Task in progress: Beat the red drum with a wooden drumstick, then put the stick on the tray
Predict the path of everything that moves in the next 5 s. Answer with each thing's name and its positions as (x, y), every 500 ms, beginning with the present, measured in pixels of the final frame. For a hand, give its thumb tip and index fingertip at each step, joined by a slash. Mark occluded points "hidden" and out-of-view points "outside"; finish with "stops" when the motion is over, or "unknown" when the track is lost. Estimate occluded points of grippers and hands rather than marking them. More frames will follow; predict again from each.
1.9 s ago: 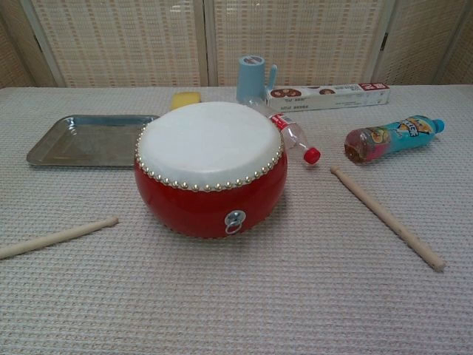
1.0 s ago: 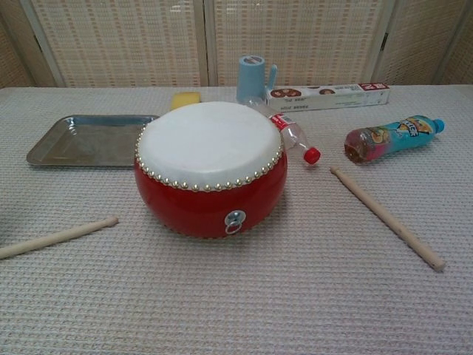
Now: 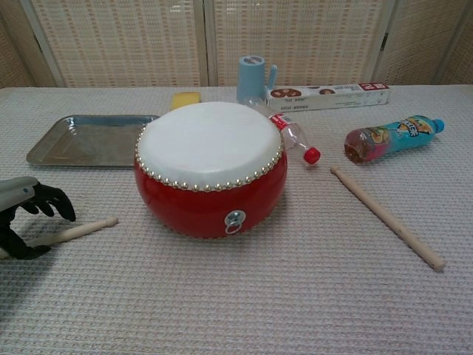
wooden drumstick: (55, 238) (55, 238) (55, 239) (54, 237) (45, 216) (33, 172) (21, 159) (21, 152) (26, 144) (25, 142) (19, 150)
five-fingered robot hand: (49, 248)/(73, 220) (55, 247)/(74, 221) (58, 250)/(73, 226) (58, 245)/(74, 231) (53, 222)/(65, 208) (36, 175)/(37, 156) (16, 153)/(16, 138) (19, 147)/(20, 131) (27, 148)/(28, 132) (26, 147)/(27, 132) (16, 148)/(17, 133)

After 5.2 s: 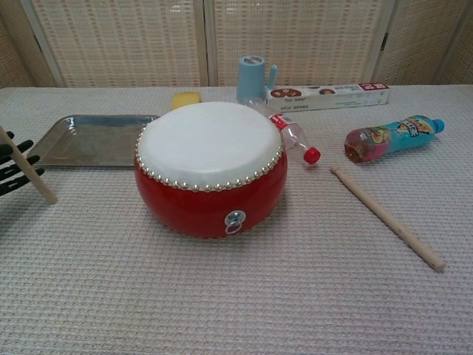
wooden drumstick: (17, 155) (13, 166) (15, 186) (22, 166) (30, 149) (32, 148) (32, 150) (32, 151) (30, 152) (27, 150) (20, 145)
five-fingered robot hand: (11, 149)/(13, 135) (10, 150)/(18, 132) (16, 158)/(25, 137) (41, 134)/(48, 115) (66, 129)/(69, 113) (72, 132)/(69, 124) (75, 126)/(63, 130) (81, 135)/(60, 132) (85, 142)/(58, 134) (76, 141)/(54, 133) (61, 133)/(45, 125)

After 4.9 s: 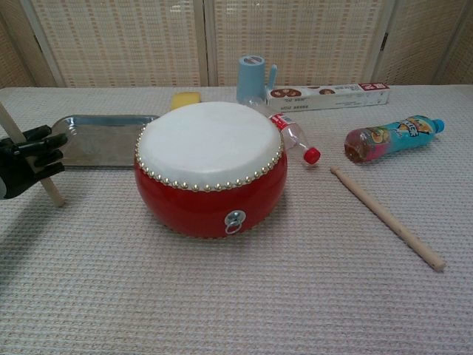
wooden drumstick: (24, 146) (2, 137) (4, 89) (49, 89) (89, 92) (107, 96) (109, 100) (116, 88) (124, 94) (135, 88) (141, 100)
five-fingered robot hand: (66, 138)/(50, 131) (40, 116)/(24, 103) (35, 108)/(27, 89) (67, 112)/(79, 89) (98, 115)/(113, 94) (110, 120)/(128, 99) (111, 123)/(130, 103) (122, 113)/(132, 95) (124, 123)/(138, 104) (133, 117)/(144, 99) (136, 129)/(151, 111)

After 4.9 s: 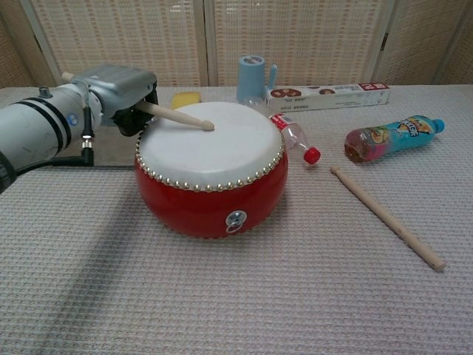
wooden drumstick: (139, 104) (147, 82) (143, 92) (143, 94) (142, 91) (137, 86) (111, 87) (94, 101) (97, 108) (103, 132) (104, 141)
five-fingered robot hand: (132, 133)/(149, 115) (149, 112)/(157, 93) (137, 122)/(153, 104) (136, 124)/(153, 106) (136, 121)/(151, 102) (136, 116)/(148, 97) (111, 114)/(120, 96) (92, 121)/(104, 103) (93, 125)/(111, 107) (94, 130)/(106, 101) (91, 118)/(95, 74)

